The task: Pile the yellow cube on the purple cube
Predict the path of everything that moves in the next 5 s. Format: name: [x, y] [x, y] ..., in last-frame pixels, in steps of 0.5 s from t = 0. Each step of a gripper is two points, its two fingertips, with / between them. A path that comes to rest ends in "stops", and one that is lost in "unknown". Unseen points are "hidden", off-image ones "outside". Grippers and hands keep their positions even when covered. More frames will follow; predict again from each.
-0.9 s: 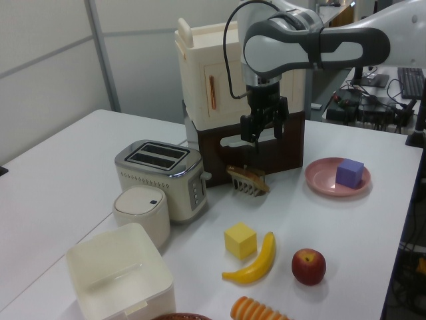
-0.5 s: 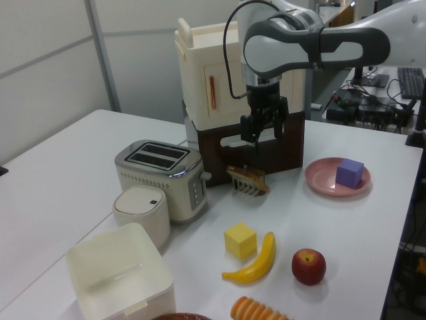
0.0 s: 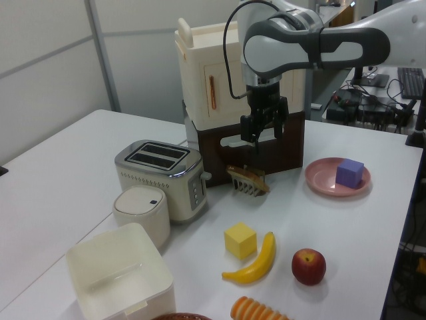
yellow cube: [240, 241] [240, 241] [240, 241] [240, 241] [240, 241] [241, 239] [242, 228] [272, 182] [319, 150] [346, 141] [353, 148]
gripper: [277, 139]/[255, 153] [273, 146]/[251, 161] [258, 165]/[231, 179] [248, 196]/[222, 211] [249, 219]/[225, 238] [252, 234]/[234, 250] [249, 226]/[236, 237] [281, 174]/[269, 184] [328, 147]/[318, 156] [354, 139]/[345, 147] [362, 146]/[353, 155]

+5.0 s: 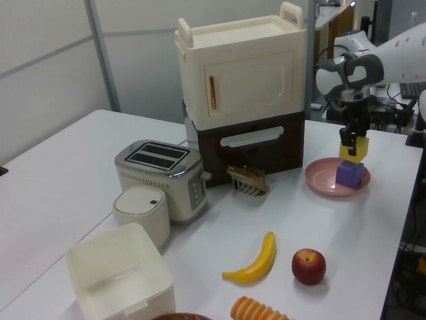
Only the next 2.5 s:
gripper: [362, 147]/[353, 155] [360, 151]/[352, 160] [358, 151]/[345, 164] [354, 137]/[340, 150] [317, 126]/[299, 139] [268, 148]/[247, 163]

